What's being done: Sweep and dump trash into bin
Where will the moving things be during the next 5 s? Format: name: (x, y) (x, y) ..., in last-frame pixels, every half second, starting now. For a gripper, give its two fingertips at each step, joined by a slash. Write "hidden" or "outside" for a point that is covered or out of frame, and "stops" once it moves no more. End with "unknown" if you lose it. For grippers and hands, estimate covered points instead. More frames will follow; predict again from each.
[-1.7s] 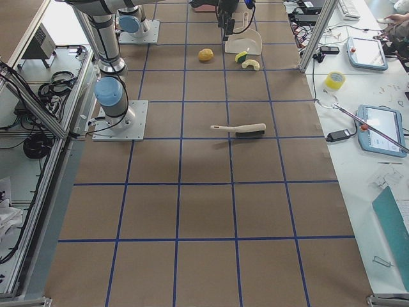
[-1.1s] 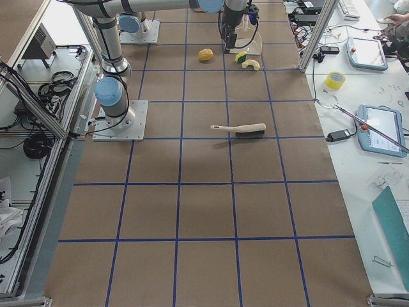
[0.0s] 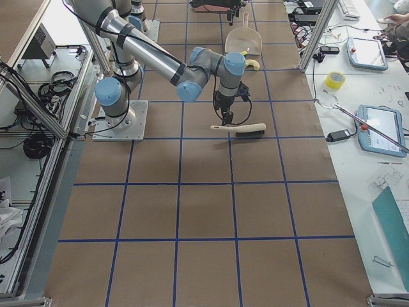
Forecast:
beige hand brush: (242, 130) (242, 130) (242, 130) (242, 130) (242, 127) (243, 125) (245, 121) (249, 105) (254, 89) (255, 75) (250, 66)
robot's left gripper: (237, 19)/(231, 27) (247, 16)/(235, 20) (252, 18)/(239, 19) (253, 21)/(240, 22) (252, 22)/(240, 24) (249, 22)/(244, 23) (248, 22)/(243, 22) stops
robot's right gripper: (217, 110)/(224, 125) (217, 118)/(224, 130) (218, 123)/(224, 135) (218, 124)/(224, 136) (219, 127)/(223, 135) (220, 129)/(222, 133) (222, 125)/(224, 129) (225, 106)/(225, 110) (229, 78)/(228, 82) (235, 68)/(234, 72) (229, 58)/(228, 62)

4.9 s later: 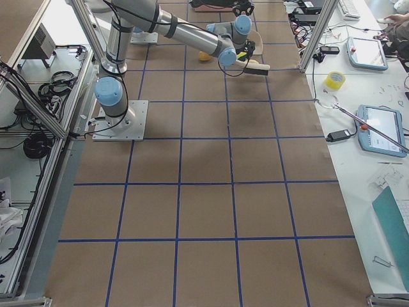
beige hand brush: (251, 67) (246, 61) (242, 55) (239, 50) (241, 49) (243, 47) (239, 51) (233, 57) (226, 58) (219, 56) (213, 54)
beige dustpan: (245, 40) (245, 40) (245, 40) (245, 40) (245, 39) (245, 39) (238, 38) (228, 37) (221, 37) (215, 38) (210, 38)
yellow-green sponge: (241, 56) (239, 51) (238, 46) (236, 42) hidden hidden hidden hidden hidden hidden hidden
pale curved food piece: (251, 63) (248, 57) (246, 51) (243, 46) (243, 45) (243, 43) (237, 43) (227, 42) hidden hidden hidden
robot's left gripper: (246, 23)/(241, 23) (246, 23)/(241, 23) (246, 22)/(241, 23) (246, 22)/(241, 23) (246, 22)/(241, 22) (246, 22)/(241, 22) (245, 19)/(241, 20) (231, 17)/(227, 18) (218, 20)/(213, 21) (214, 21)/(209, 21) (213, 22)/(208, 22)
robot's right gripper: (231, 59)/(230, 63) (226, 55)/(225, 59) (222, 46)/(221, 50) (219, 39)/(218, 43) (218, 31)/(216, 35) (222, 37)/(221, 41) (226, 46)/(225, 50) (216, 50)/(215, 54) (198, 55)/(198, 60) (194, 50)/(193, 54) (192, 46)/(191, 50)

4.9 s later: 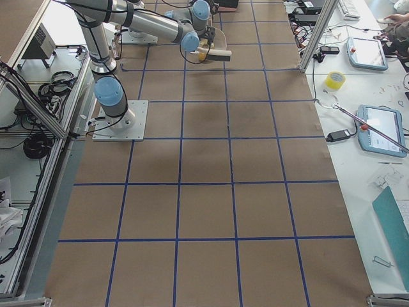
beige hand brush: (213, 54) (212, 52) (210, 50) (210, 47) (212, 42) (214, 40) (215, 46) (213, 48) (217, 56) (227, 72) (238, 87)
beige dustpan: (210, 38) (209, 39) (209, 39) (208, 39) (208, 39) (209, 39) (210, 38) (217, 33) (220, 29) hidden hidden
orange potato-like lump: (205, 55) (204, 51) (203, 48) (202, 46) (201, 45) (200, 45) (203, 46) (210, 40) (214, 37) hidden hidden
pale curved food piece: hidden hidden hidden (208, 43) (207, 43) (207, 44) hidden hidden (219, 35) hidden hidden
robot's left gripper: (213, 21)/(208, 22) (212, 22)/(208, 22) (212, 22)/(208, 22) (212, 22)/(208, 22) (213, 22)/(208, 22) (213, 22)/(209, 22) (215, 23)/(210, 23) (218, 19)/(214, 20) (222, 16)/(217, 18) (227, 3)/(223, 4) outside
robot's right gripper: (192, 47)/(192, 51) (190, 45)/(190, 50) (188, 43)/(188, 47) (188, 38)/(188, 42) (190, 33)/(189, 37) (195, 34)/(194, 38) (195, 41)/(195, 44) (190, 46)/(189, 49) (194, 45)/(194, 49) (203, 56)/(202, 60) (216, 82)/(216, 86)

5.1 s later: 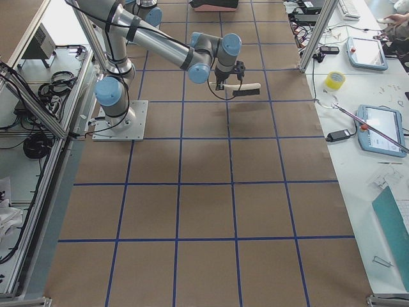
beige hand brush: (239, 89) (242, 102) (245, 115) (247, 126) (246, 127) (244, 127) (243, 128) stops
robot's left gripper: outside outside outside outside outside outside outside outside outside (249, 9)/(244, 10) (245, 19)/(241, 20)
robot's right gripper: (218, 86)/(218, 90) (227, 114)/(227, 119) (226, 124)/(226, 129) (225, 123)/(225, 128) (224, 123)/(223, 128) (222, 124)/(221, 129) (221, 124)/(221, 130) (220, 126)/(220, 131) (220, 124)/(220, 133) (222, 122)/(221, 135) (224, 119)/(223, 137)

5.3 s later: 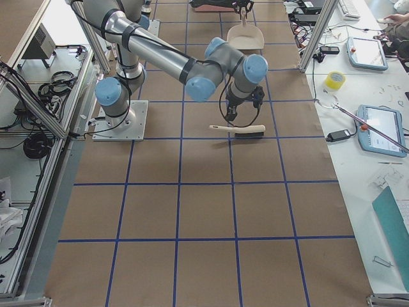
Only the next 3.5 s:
robot's left gripper: (246, 20)/(241, 21) (245, 21)/(240, 22) (249, 18)/(237, 20) (244, 6)/(232, 10) outside outside outside outside
robot's right gripper: (228, 100)/(226, 118) (226, 62)/(225, 76) (220, 43)/(218, 56) (224, 43)/(225, 55) (226, 44)/(228, 56) stops

